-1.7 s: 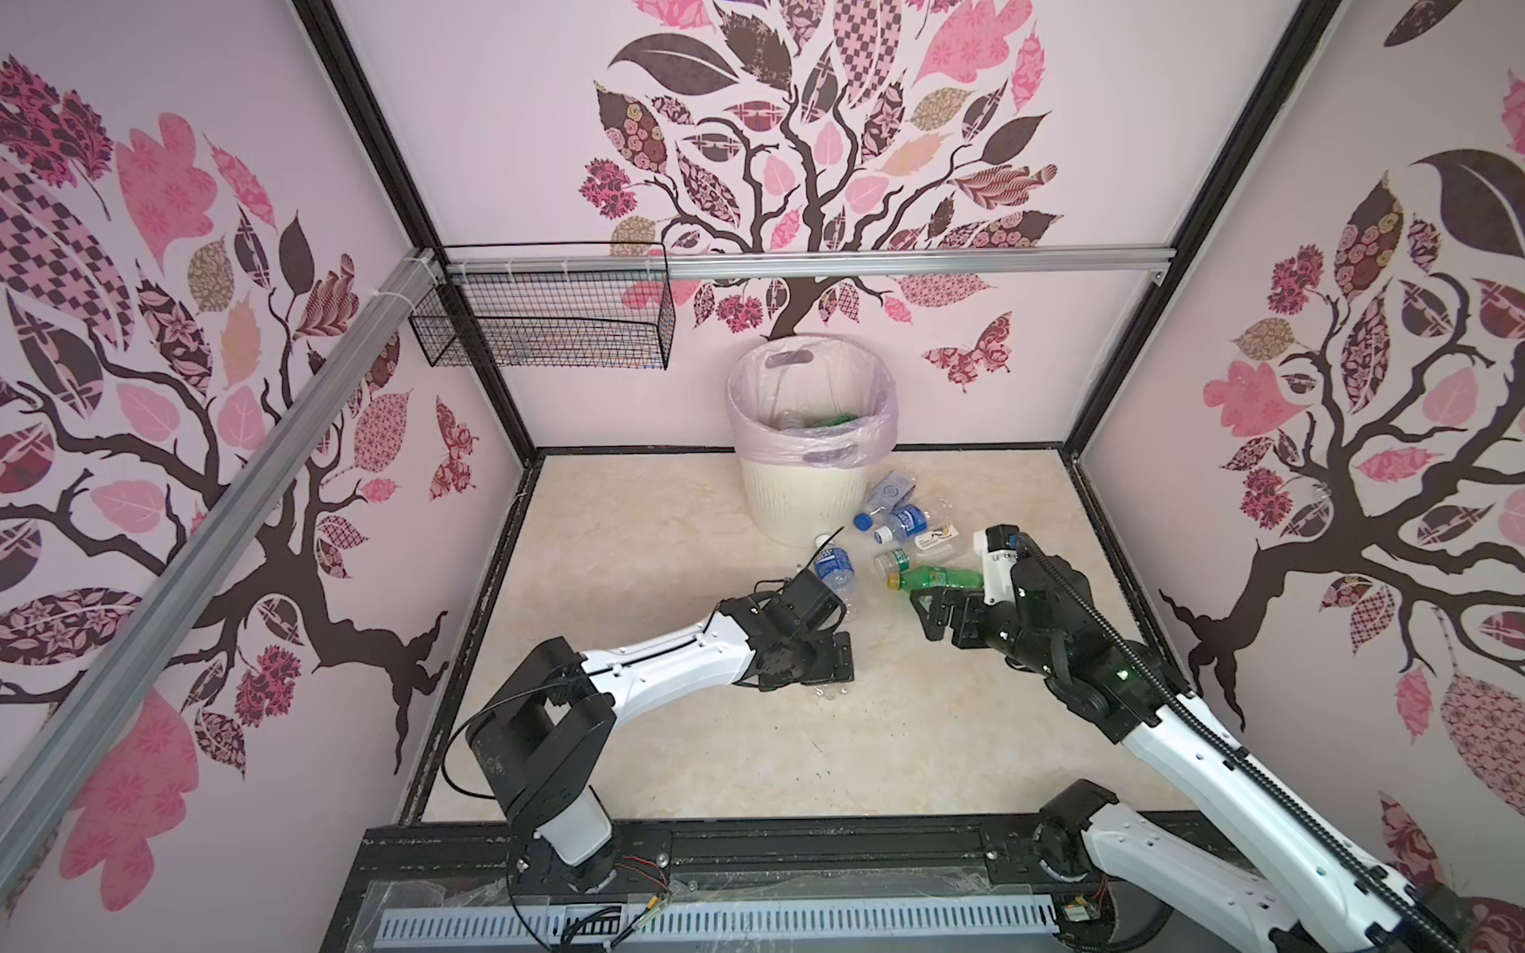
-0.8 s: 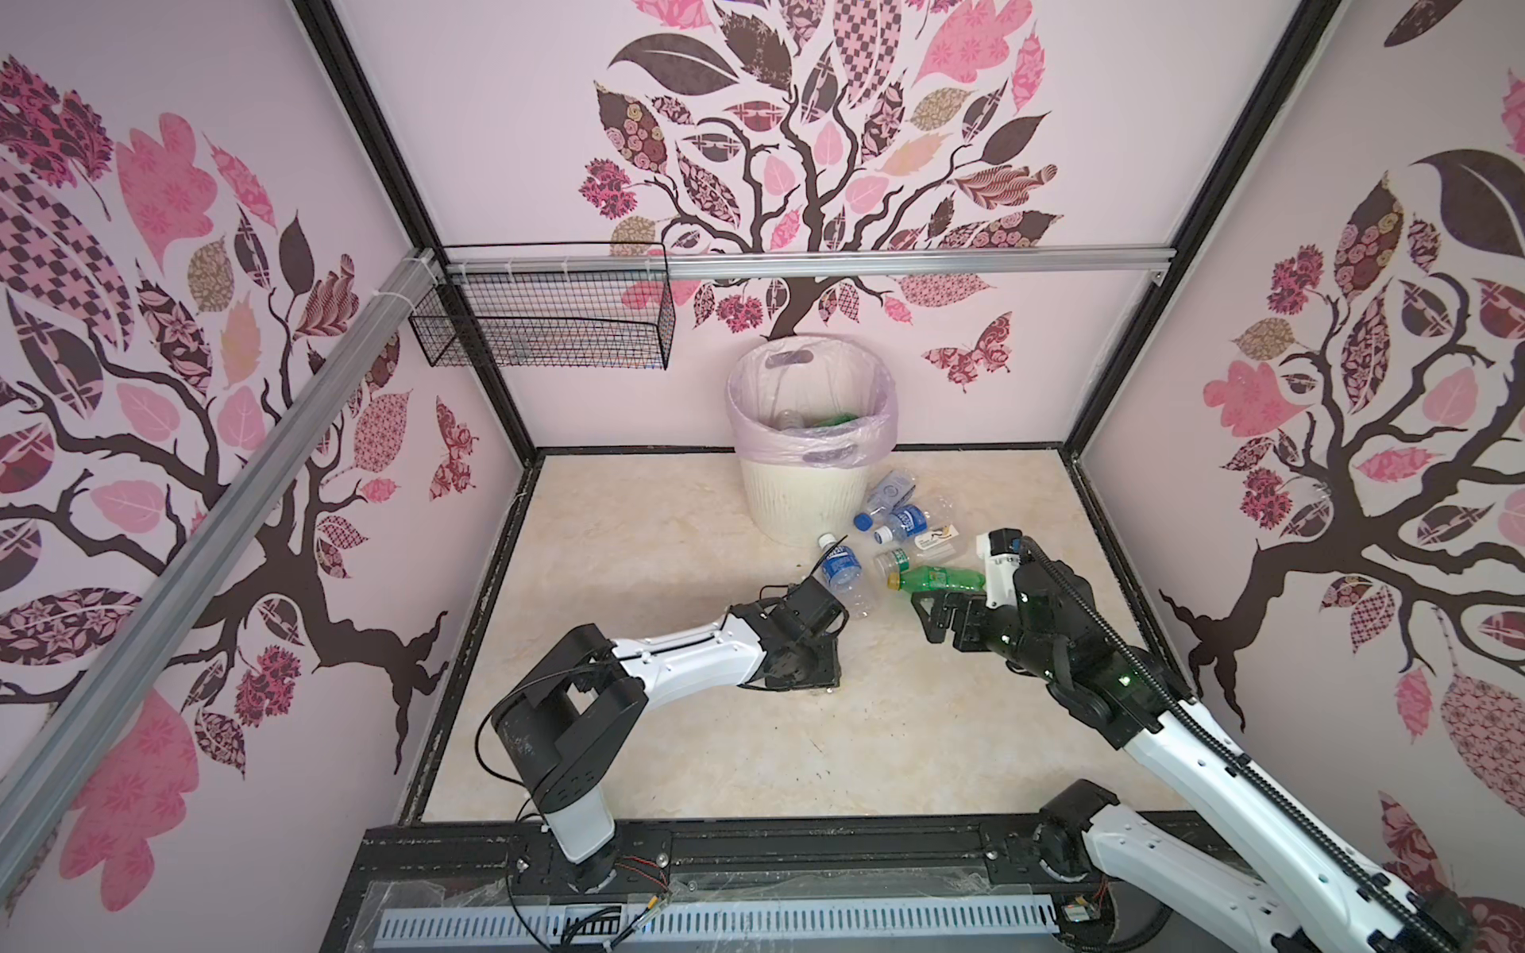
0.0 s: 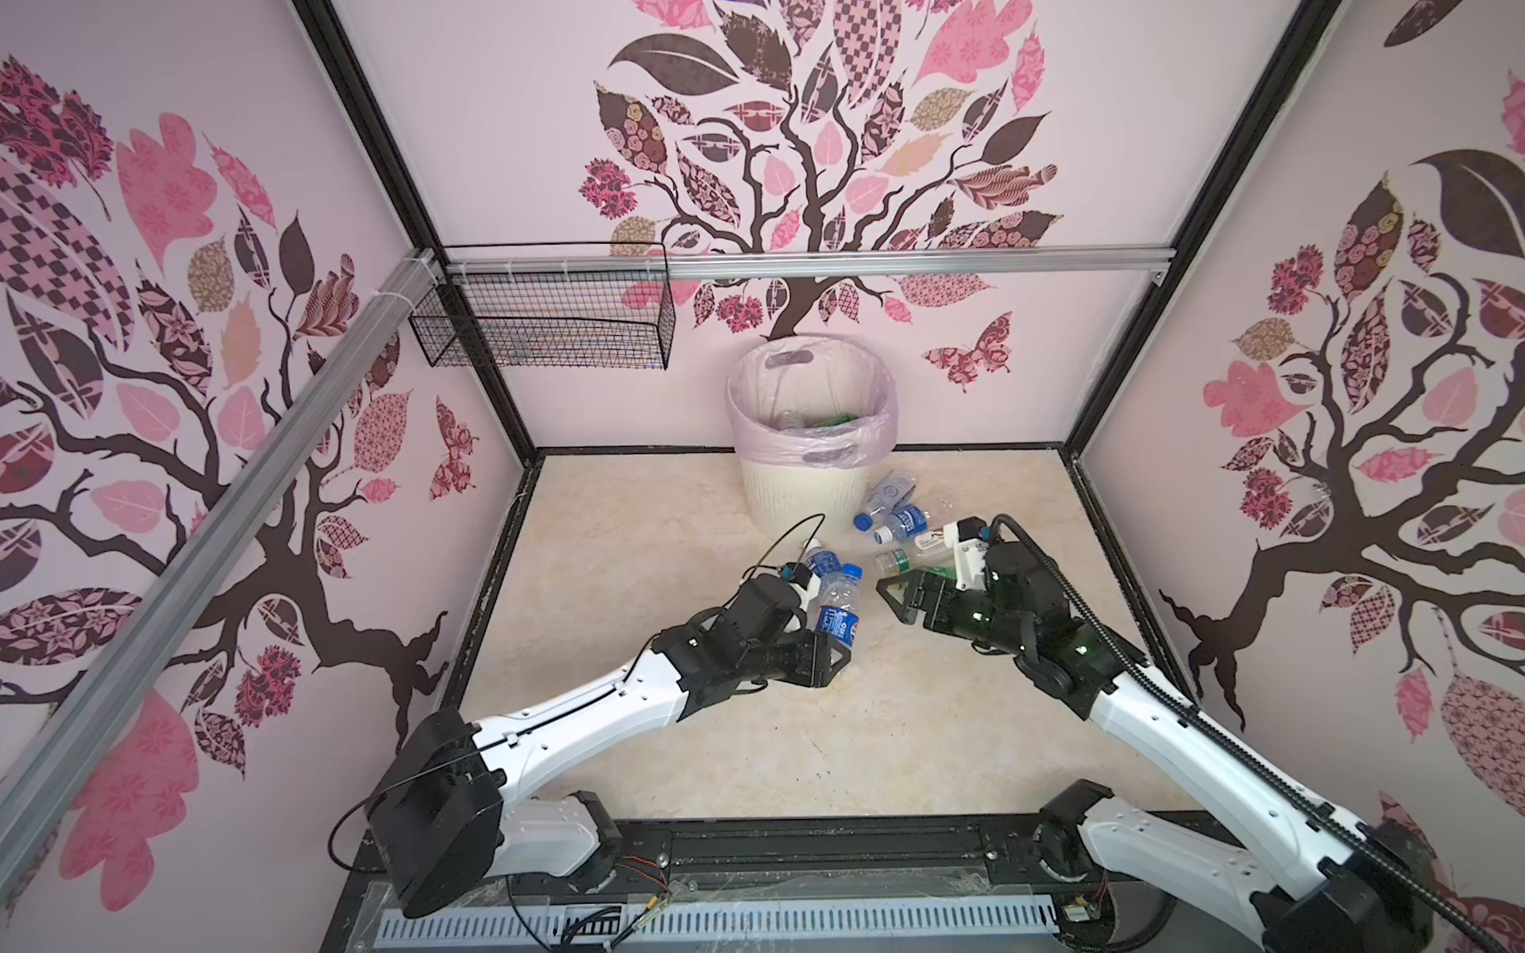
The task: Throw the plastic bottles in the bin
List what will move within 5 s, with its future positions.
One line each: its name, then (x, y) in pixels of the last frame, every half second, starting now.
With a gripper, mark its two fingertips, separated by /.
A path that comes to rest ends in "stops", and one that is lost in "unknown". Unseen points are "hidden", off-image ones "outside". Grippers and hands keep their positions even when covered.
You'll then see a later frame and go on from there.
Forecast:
clear bottle with blue label and blue cap: (836, 617) (842, 618) (847, 619) (851, 619) (852, 602) (869, 521) (895, 387) (893, 262) (820, 415) stops
robot's left gripper: (818, 652)/(847, 658) (833, 655)/(861, 666) (832, 653)/(860, 664) (830, 651)/(858, 662) (813, 646)/(855, 662) (770, 576)/(834, 594) (749, 483)/(820, 503) (733, 470)/(806, 488) (727, 500)/(798, 518) (734, 521)/(802, 535) (733, 550)/(799, 561)
robot's right gripper: (878, 585)/(916, 596) (859, 558)/(884, 572) (857, 558)/(872, 567) (855, 565)/(867, 573) (856, 563)/(868, 570) (875, 473)/(891, 476) (959, 302)/(982, 305) (933, 196)/(963, 205) (818, 300)/(878, 309) (851, 332)/(916, 338) (877, 490)/(937, 488)

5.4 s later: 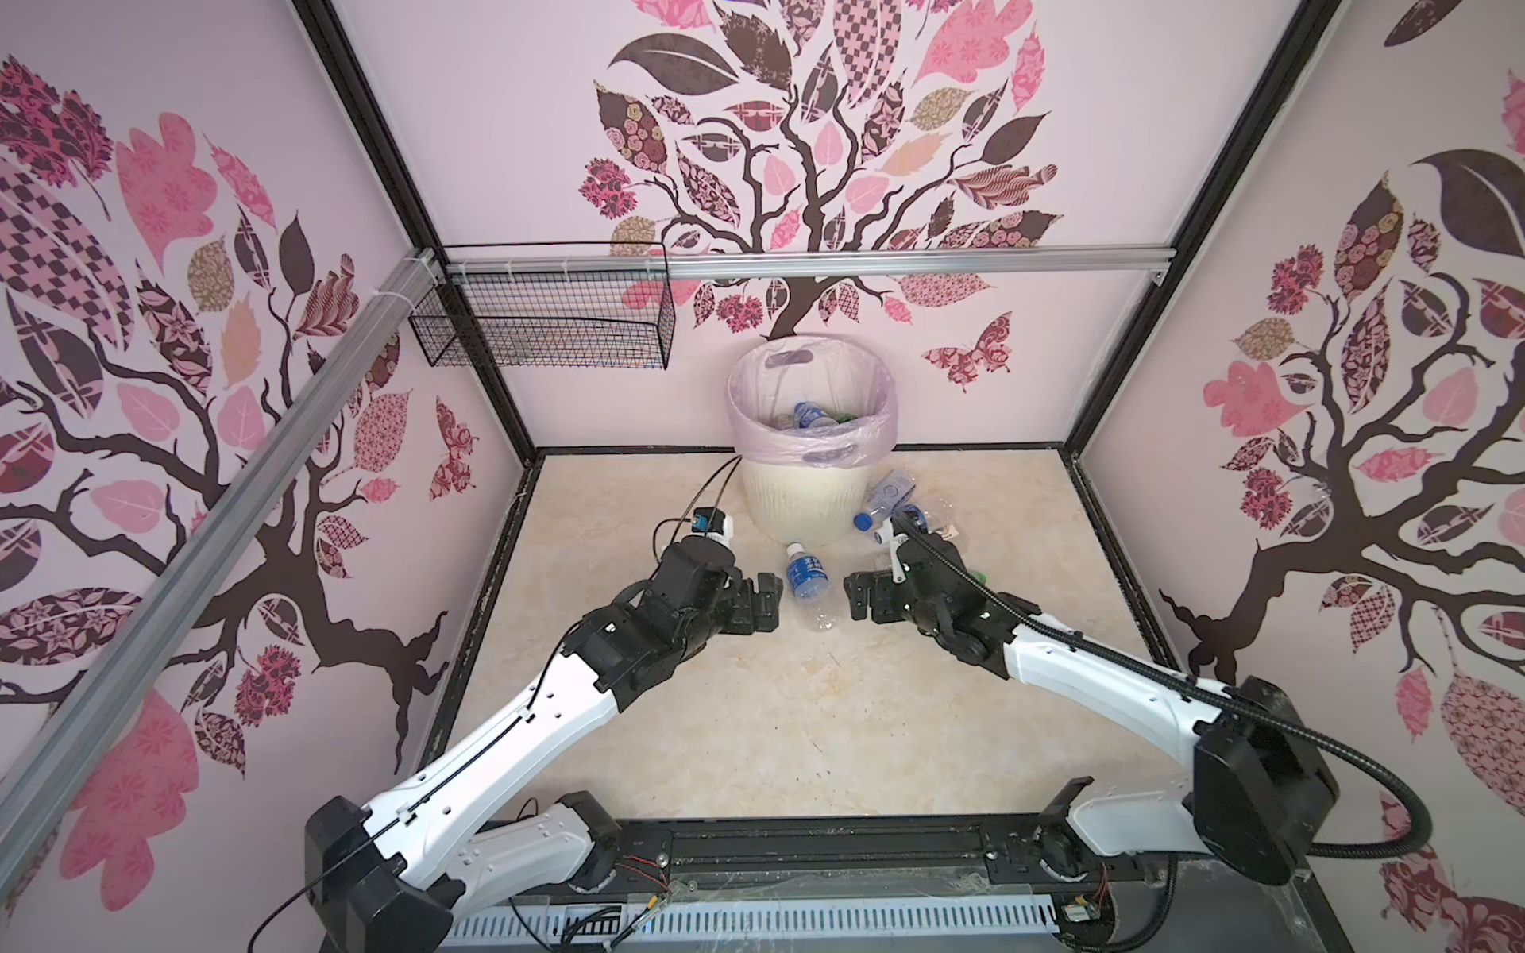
clear bottle with blue label and white cap: (813, 586) (813, 586) (814, 588) (816, 590) (822, 591) (825, 581) (808, 576) (791, 571) (778, 568) (762, 539) (749, 457)
robot's left gripper: (718, 584)/(780, 586) (701, 613)/(757, 600) (712, 615)/(763, 597) (711, 618)/(761, 596) (719, 628)/(760, 599) (745, 609)/(779, 573) (771, 580)/(800, 544) (776, 578)/(803, 547) (776, 571)/(795, 549) (743, 558)/(765, 537) (726, 452)/(755, 435)
robot's right gripper: (846, 581)/(901, 576) (814, 608)/(865, 604) (803, 618)/(846, 613) (801, 615)/(831, 611) (814, 623)/(845, 618) (822, 608)/(851, 602) (807, 617)/(834, 607) (784, 610)/(811, 597) (779, 613)/(810, 597) (781, 609)/(827, 586) (800, 555)/(855, 534)

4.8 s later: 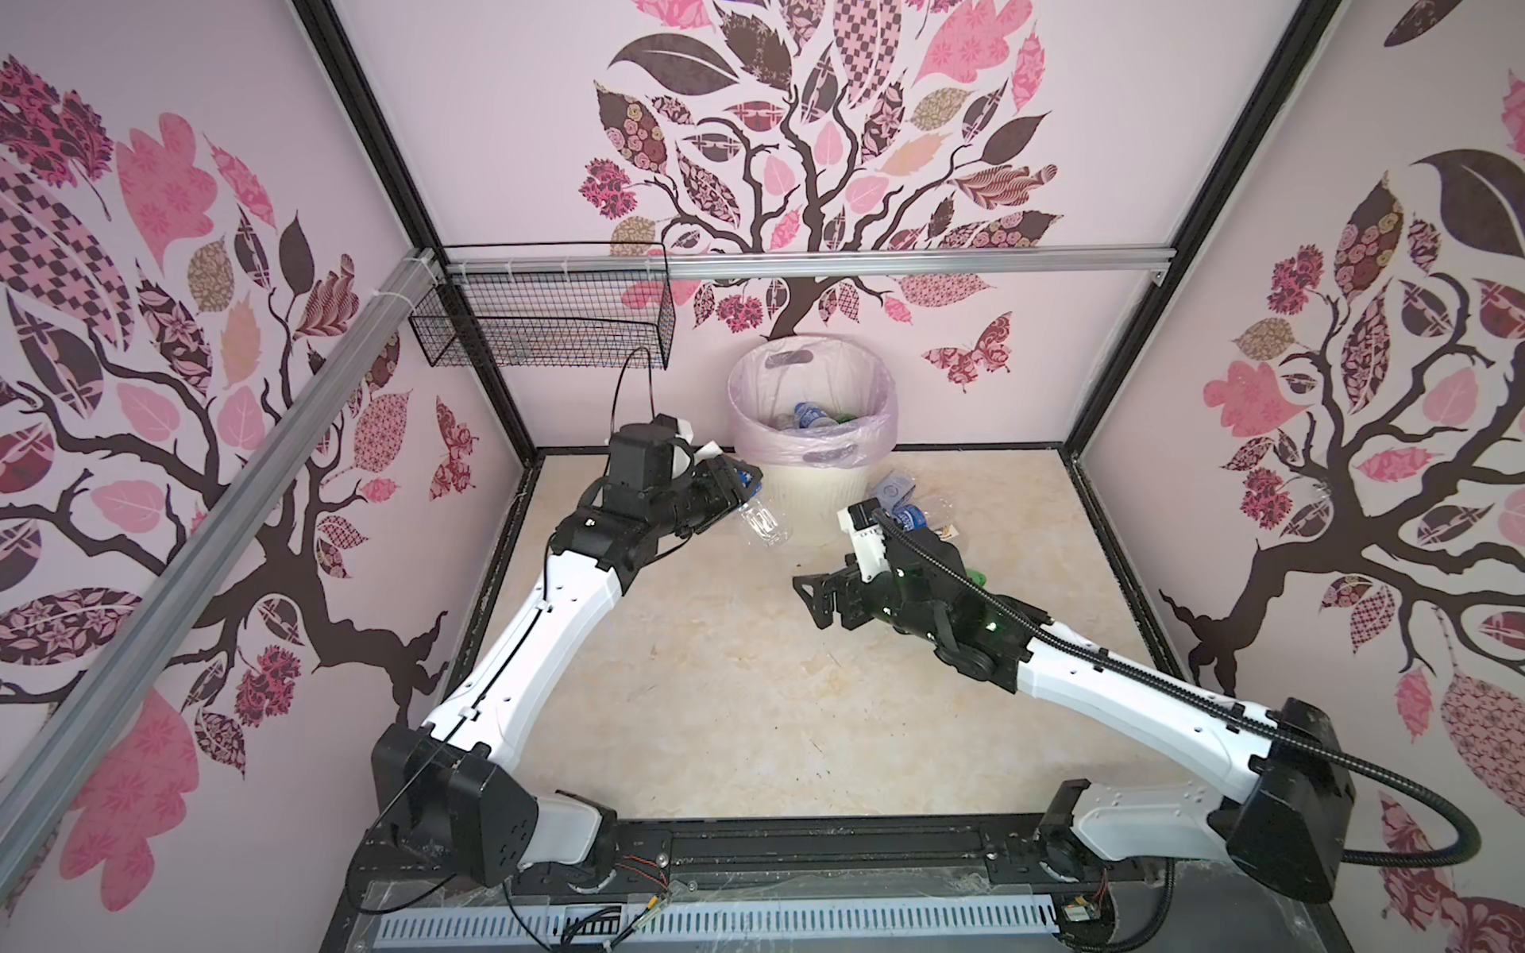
clear bottle with blue label and white cap: (751, 498) (746, 395) (734, 279) (786, 364) (816, 416) stops
robot's left gripper: (731, 493)/(758, 474) (716, 382)/(749, 367) (707, 269)/(747, 261) (740, 298)/(792, 287) (751, 298)/(813, 291) (741, 355)/(801, 348) (737, 454)/(791, 444) (744, 552)/(791, 536) (749, 578)/(795, 563) stops
robot's right gripper: (794, 582)/(845, 560) (816, 508)/(875, 491) (846, 455)/(908, 443) (853, 477)/(915, 464) (857, 488)/(917, 478) (880, 498)/(944, 495) (956, 526)/(1014, 551) (965, 556)/(1010, 596) (955, 570)/(993, 614) (946, 564)/(981, 607) (947, 569)/(975, 604)

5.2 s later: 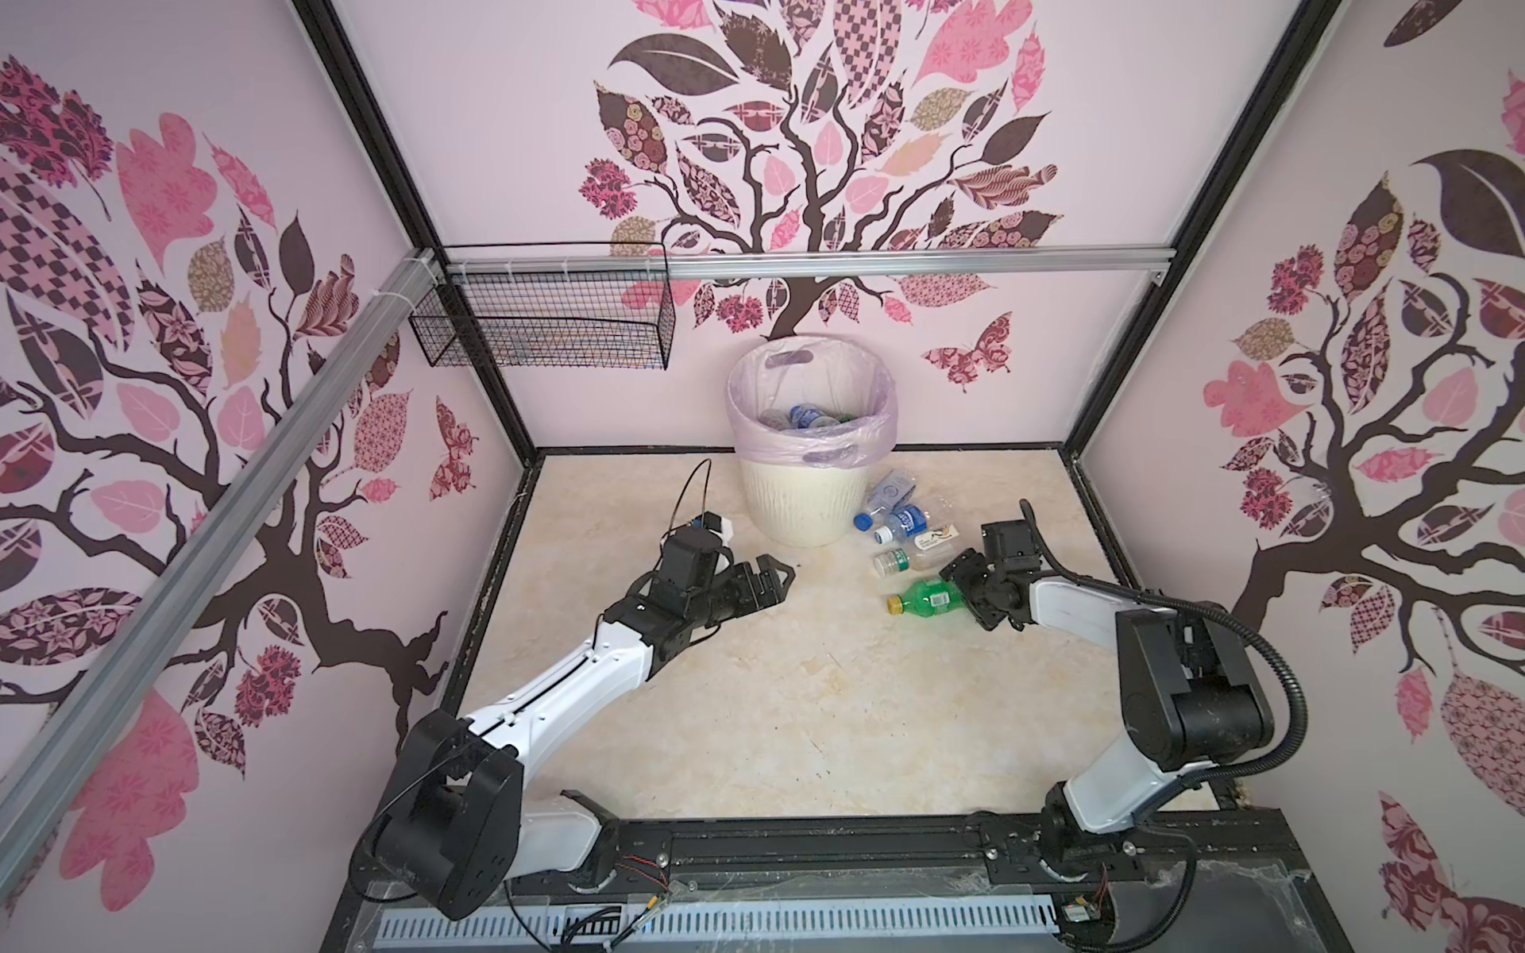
green bottle with yellow cap: (934, 598) (934, 608) (938, 605) (919, 572) (889, 558) (878, 553) (875, 553) (836, 503) (795, 450) (749, 304) (790, 271)
robot's left gripper: (748, 591)/(793, 574) (753, 593)/(798, 576) (792, 613)/(841, 608) (824, 585)/(874, 588) (832, 575)/(881, 582) (843, 561)/(888, 566) (854, 563)/(884, 566) (840, 563)/(872, 566) (779, 514)/(815, 516) (722, 336)/(772, 343) (756, 281)/(805, 283)
robot's right gripper: (947, 571)/(974, 605) (948, 577)/(971, 602) (950, 575)/(974, 599) (931, 527)/(957, 545) (889, 512)/(914, 526) (878, 505)/(904, 519) (871, 507)/(896, 520) (863, 505)/(906, 525) (872, 461)/(919, 479) (882, 449)/(933, 461) (882, 459)/(935, 469)

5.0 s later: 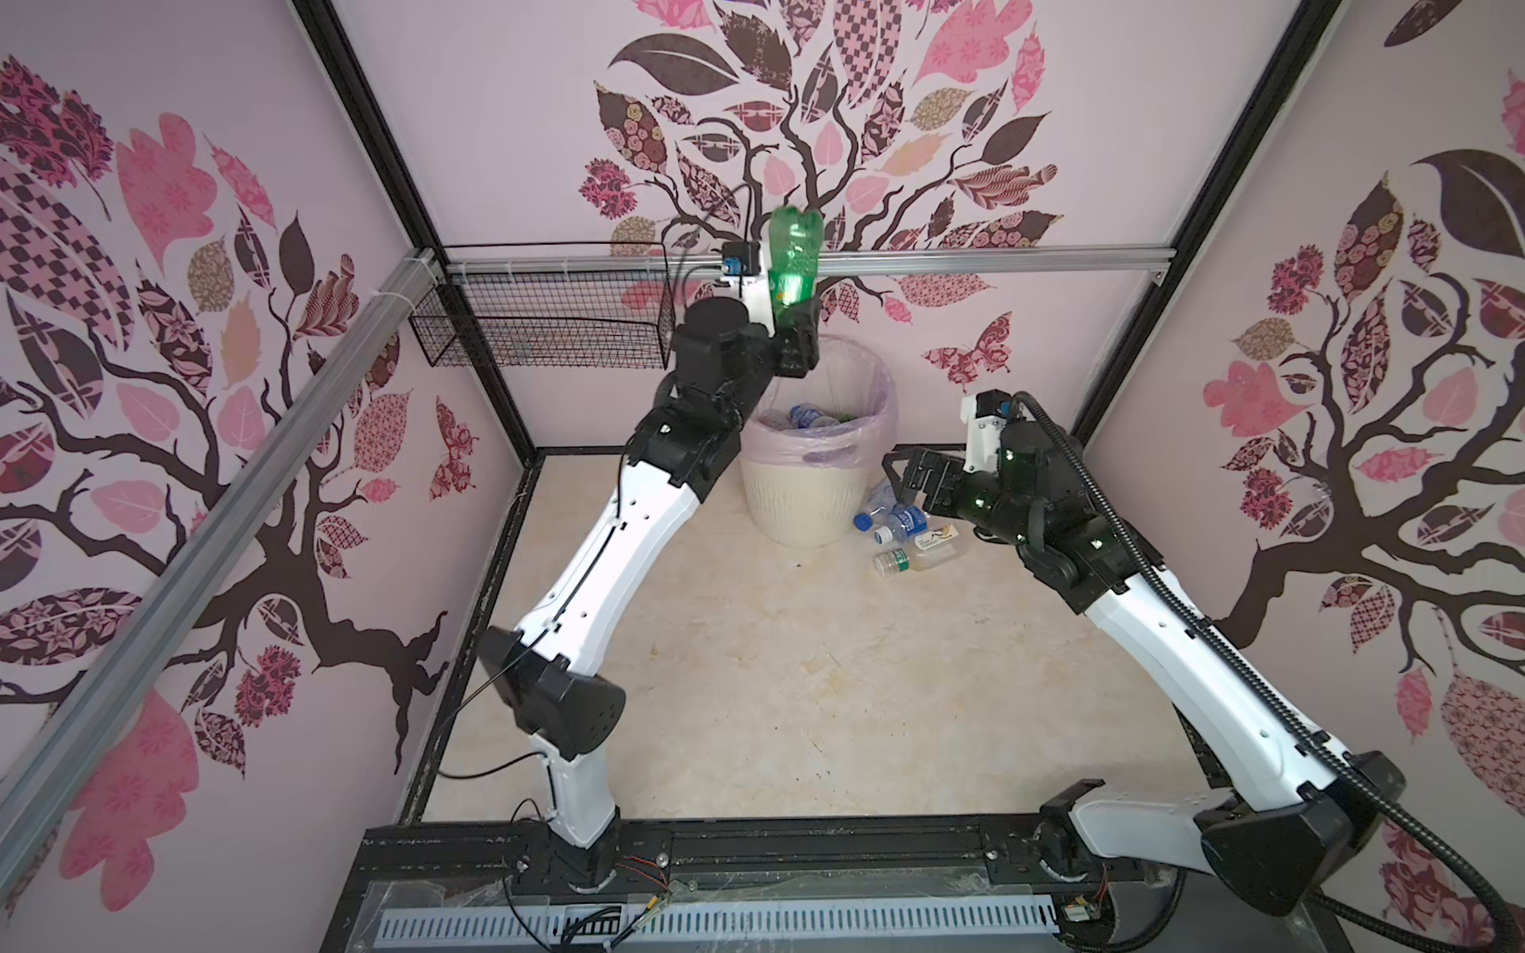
green bottle with yellow cap: (793, 269) (782, 412) (770, 395) stops
clear bottle with green-white label: (917, 550) (917, 550) (917, 550) (917, 550) (917, 550) (916, 554) (917, 560) (931, 572) (936, 570) (940, 577) (945, 591)
robot's left gripper: (762, 298)/(813, 299) (767, 330)/(839, 337) (758, 443)/(824, 454) (741, 533)/(801, 537) (758, 563)/(814, 563) (756, 570)/(811, 569) (756, 571)/(811, 570) (757, 573)/(812, 572) (758, 574)/(812, 573) (758, 575)/(812, 575) (755, 587)/(809, 586)
robot's right gripper: (883, 460)/(935, 471) (898, 474)/(950, 485) (909, 491)/(963, 506) (934, 514)/(984, 540) (929, 522)/(975, 550) (922, 529)/(966, 556) (918, 532)/(959, 556) (927, 550)/(970, 573) (927, 522)/(974, 542) (931, 537)/(968, 551) (933, 555)/(963, 566)

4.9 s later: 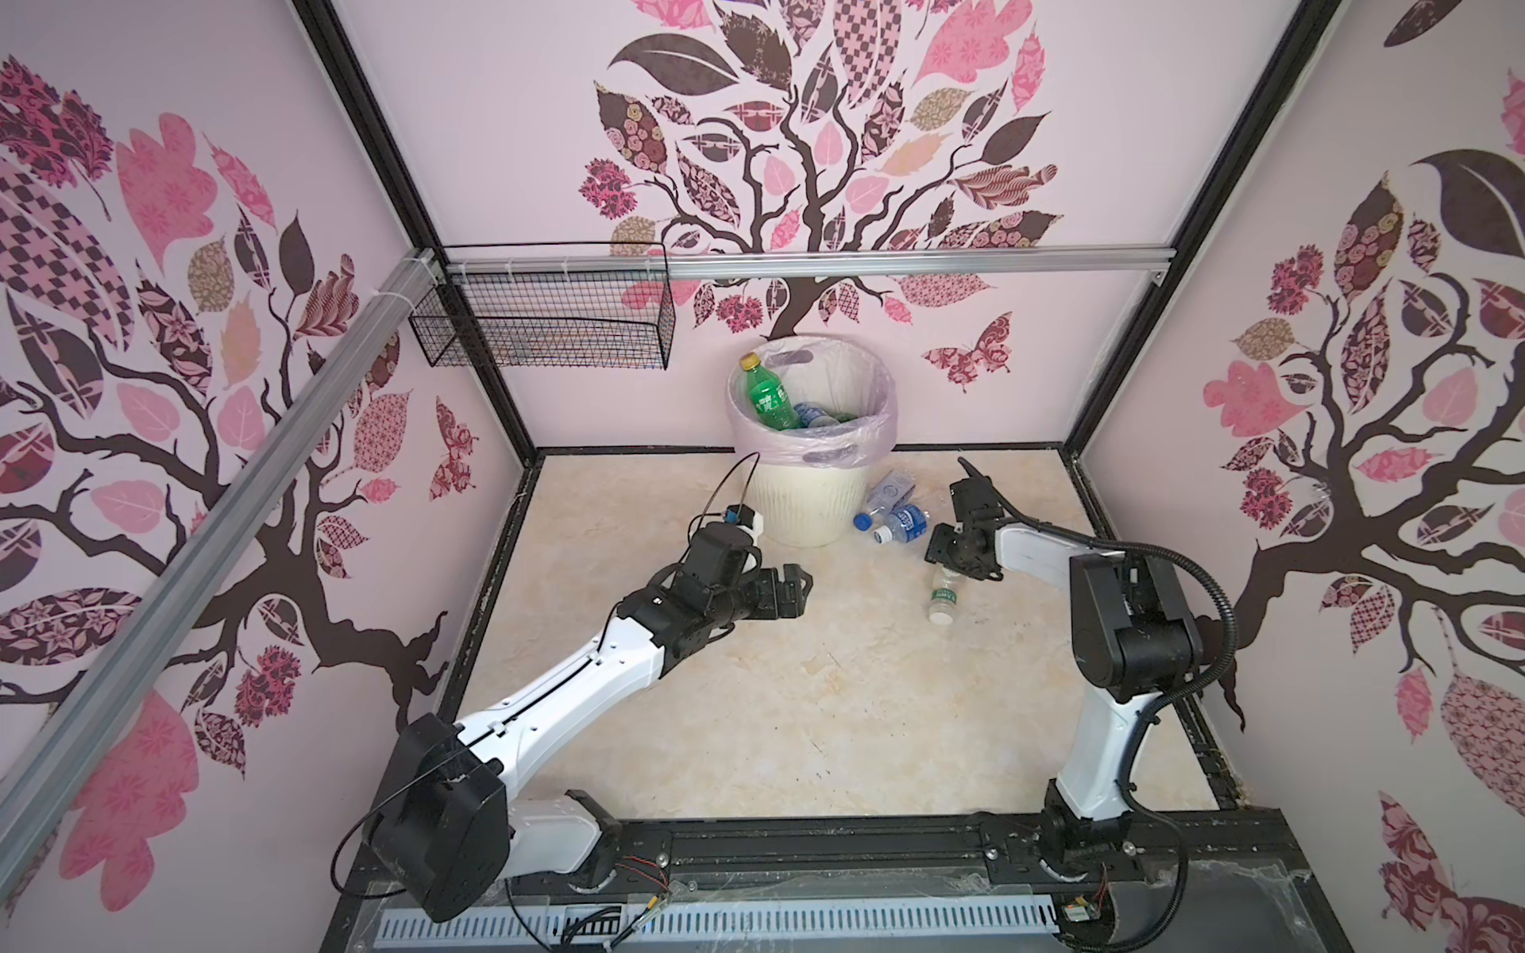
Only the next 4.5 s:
clear bottle with green-white label: (944, 588) (948, 603) (915, 591) (908, 574) (902, 562) (897, 556) (893, 550) (848, 460) (820, 309) (822, 410)
robot's left gripper: (757, 583)/(811, 582) (754, 601)/(808, 599) (795, 599)/(845, 592) (848, 616)/(895, 614) (869, 599)/(910, 596) (895, 596)/(917, 593) (877, 601)/(897, 600) (818, 532)/(841, 534) (802, 353)/(831, 359) (785, 369)/(836, 359)
robot's right gripper: (933, 551)/(963, 562) (934, 559)/(963, 571) (897, 540)/(923, 552) (886, 524)/(910, 538) (884, 513)/(907, 528) (884, 513)/(908, 527) (885, 492)/(928, 517) (896, 443)/(942, 465) (907, 409)/(955, 424) (901, 433)/(949, 449)

